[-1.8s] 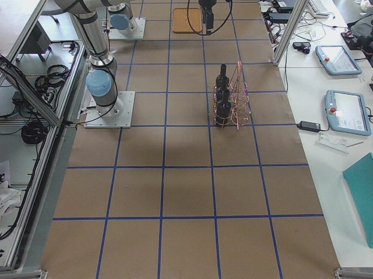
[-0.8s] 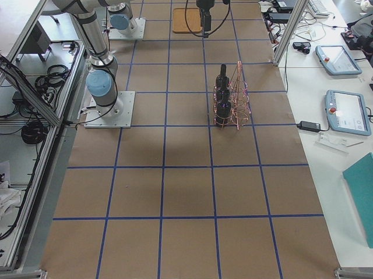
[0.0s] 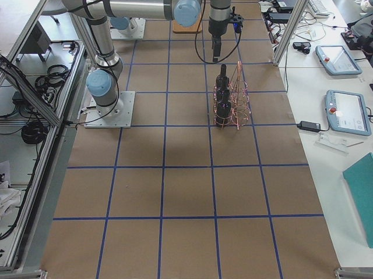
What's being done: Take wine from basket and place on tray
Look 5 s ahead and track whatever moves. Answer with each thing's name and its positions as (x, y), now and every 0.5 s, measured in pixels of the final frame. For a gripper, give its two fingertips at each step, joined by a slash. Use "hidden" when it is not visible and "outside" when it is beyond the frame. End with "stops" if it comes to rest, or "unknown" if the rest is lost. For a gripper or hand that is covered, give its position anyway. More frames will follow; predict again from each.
dark wine bottle: (223, 98) (223, 98) (223, 98) (223, 98) (223, 98) (223, 98) (223, 98) (223, 98) (224, 95) (225, 91) (226, 86)
robot's right gripper: (215, 51)/(216, 63) (218, 72)/(220, 84) (221, 77)/(223, 88) (225, 80)/(227, 89) (225, 81)/(227, 89) (225, 80)/(227, 89) (224, 82)/(225, 88) (223, 82)/(224, 87) (223, 82)/(224, 87) (223, 82)/(224, 86) (227, 72)/(228, 77)

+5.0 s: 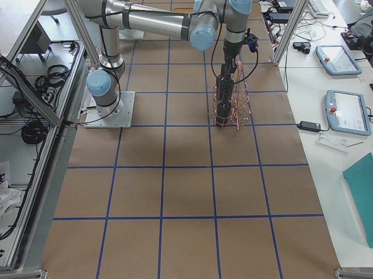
dark wine bottle: (226, 87) (211, 66) (196, 46) (187, 35) (184, 33) (183, 38) (183, 40) stops
robot's left gripper: outside outside outside outside outside outside outside outside outside outside (186, 1)/(185, 9)
robot's right gripper: (227, 72)/(228, 77) (219, 51)/(219, 55) (197, 25)/(197, 29) (188, 13)/(186, 16) (185, 16)/(184, 19) (184, 23)/(182, 26) (183, 25)/(181, 28) (184, 25)/(181, 29) (197, 14)/(194, 24) (204, 23)/(203, 34) (200, 26)/(200, 37)

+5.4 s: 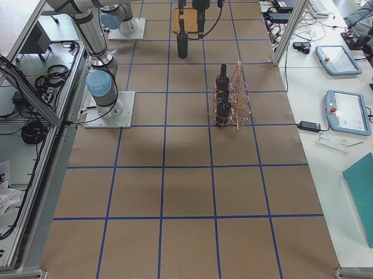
dark wine bottle: (182, 41) (182, 41) (182, 41) (182, 41) (182, 41) (184, 38) (189, 26) (194, 15) (193, 9) (190, 5) (189, 6)
robot's left gripper: (185, 11)/(182, 19) (185, 18)/(182, 26) (183, 23)/(180, 30) (182, 25)/(180, 30) (183, 25)/(181, 30) (183, 25)/(181, 29) (183, 25)/(182, 28) (191, 5)/(190, 8) outside outside outside

